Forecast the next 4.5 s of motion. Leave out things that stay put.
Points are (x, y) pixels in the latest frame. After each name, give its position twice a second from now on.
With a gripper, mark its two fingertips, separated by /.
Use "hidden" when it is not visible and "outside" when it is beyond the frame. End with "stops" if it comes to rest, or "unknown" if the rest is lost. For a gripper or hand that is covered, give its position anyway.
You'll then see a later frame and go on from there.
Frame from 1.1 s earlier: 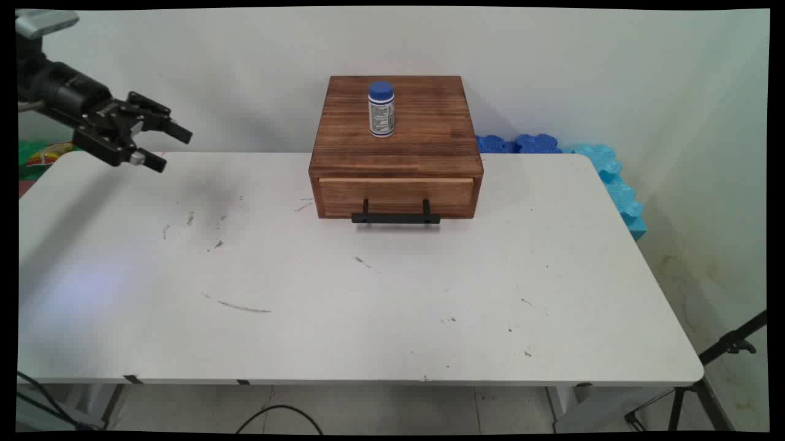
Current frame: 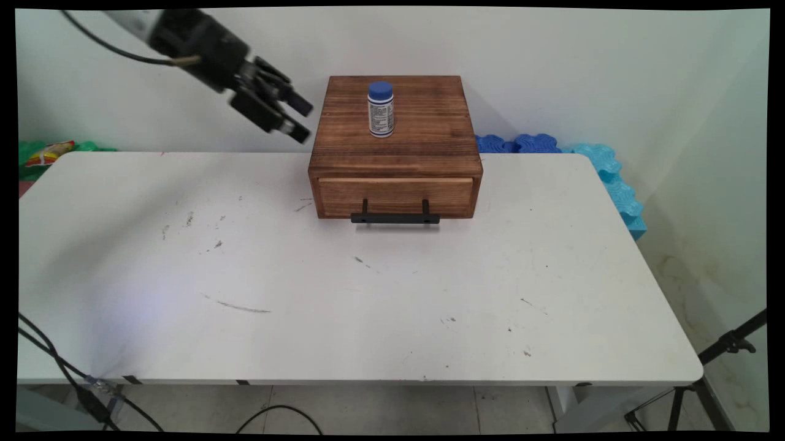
wooden drawer with black handle: (396, 157) (396, 157) (396, 157) (396, 157) (396, 158) (396, 166) (396, 179) (396, 196) (396, 216) (396, 234)
robot gripper: (304, 136)/(309, 110) (332, 176)/(338, 145) (361, 215)/(367, 180) (379, 238)/(382, 201) (392, 254)/(393, 215) (400, 270)/(399, 227) (402, 290)/(401, 245) (400, 316)/(400, 268) (396, 344)/(397, 293) (392, 371)/(394, 317)

